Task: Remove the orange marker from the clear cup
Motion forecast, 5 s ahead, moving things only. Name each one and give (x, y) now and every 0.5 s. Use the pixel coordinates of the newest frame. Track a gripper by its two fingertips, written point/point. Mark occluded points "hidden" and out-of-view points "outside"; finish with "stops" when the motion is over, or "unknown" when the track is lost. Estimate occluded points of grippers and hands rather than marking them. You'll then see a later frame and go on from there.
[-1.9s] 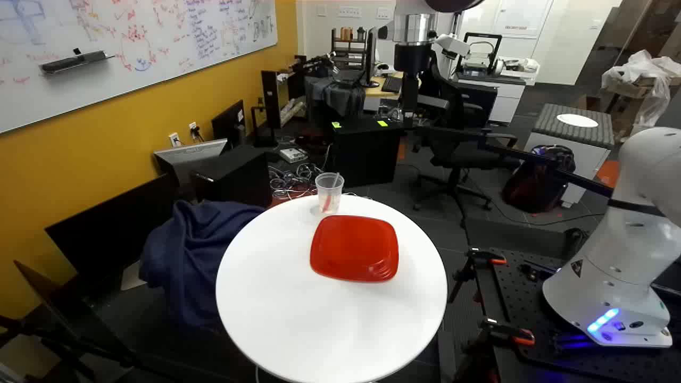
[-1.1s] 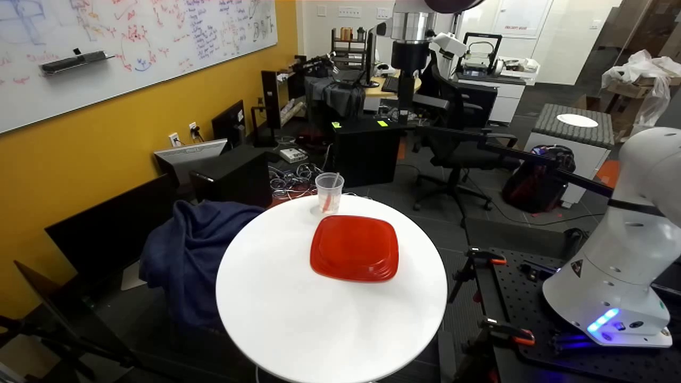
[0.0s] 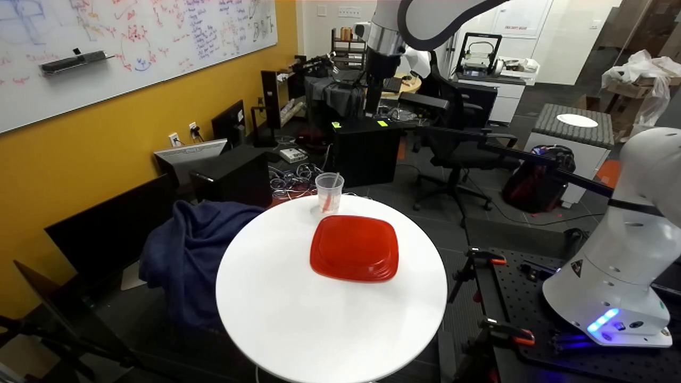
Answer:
gripper: (368, 105)/(366, 122) (355, 100)/(353, 117) (342, 100)/(340, 117) (341, 103)/(340, 121) (339, 115)/(338, 133) (338, 127)/(339, 145) (339, 135)/(342, 152) (340, 144)/(344, 161) (341, 144)/(344, 162) (342, 147)/(345, 164) (338, 153)/(340, 168)

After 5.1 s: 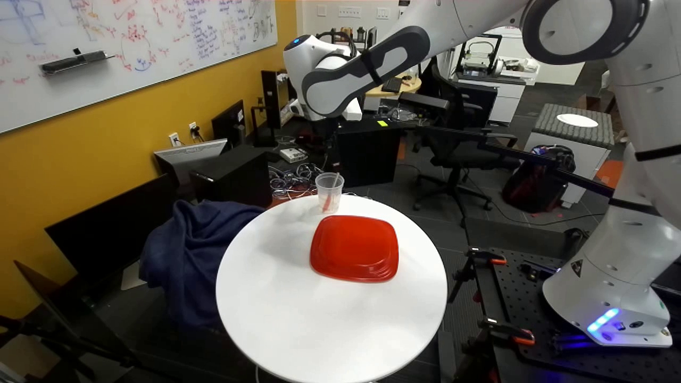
gripper: (335, 154)/(338, 168) (328, 161)/(332, 174) (324, 169)/(329, 181) (323, 173)/(326, 182) (325, 175)/(328, 184) (326, 177)/(330, 185) (328, 178)/(331, 187) (329, 179)/(332, 187) stops

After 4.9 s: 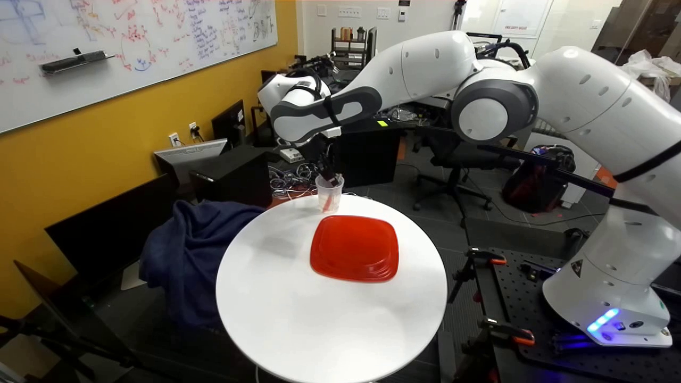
orange marker: (331, 193) (331, 193) (331, 193) (331, 193) (331, 193) (331, 192) (332, 191) (332, 189) (331, 185) (331, 179) (329, 169)
gripper: (333, 177)/(336, 184) (332, 177)/(334, 185) (333, 179)/(336, 186) (335, 179)/(337, 186) (336, 180)/(338, 186) (337, 182)/(339, 186) (338, 182)/(339, 184) (337, 180)/(337, 182) (336, 177)/(336, 179) (336, 170)/(336, 172) (334, 160)/(335, 163)

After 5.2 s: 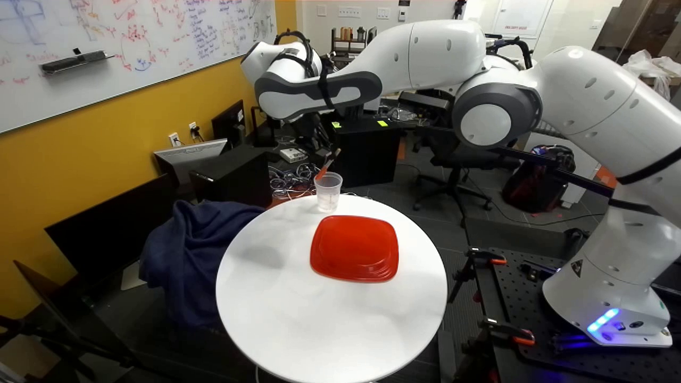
orange marker: (328, 165) (319, 161) (310, 156) (299, 161) (290, 174) (282, 190) (278, 204) (277, 210) (276, 220) (278, 240) (291, 268)
gripper: (333, 156)/(333, 158) (328, 146)/(328, 149) (317, 146)/(318, 148) (306, 152)/(307, 155) (298, 163)/(299, 166) (289, 181)/(290, 184) (285, 195)/(286, 199) (284, 202)/(284, 207) (280, 212)/(281, 217) (284, 224)/(283, 229) (287, 220)/(286, 243)

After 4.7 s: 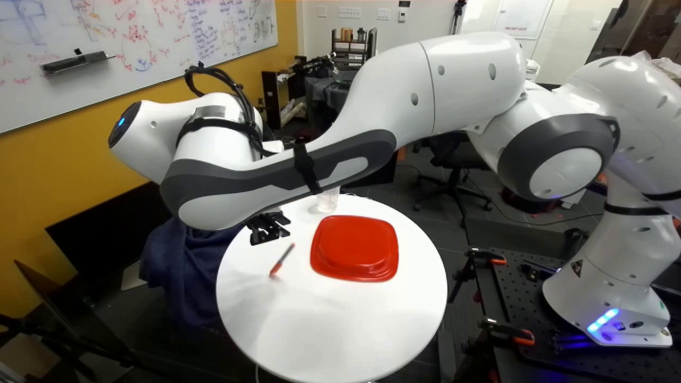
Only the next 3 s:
orange marker: (282, 260) (296, 272) stops
gripper: (286, 224)/(285, 234) (286, 216)/(285, 245) (286, 213)/(284, 248) (291, 213)/(281, 250) (298, 212)/(282, 247) (319, 212)/(302, 243) (345, 212)/(330, 242)

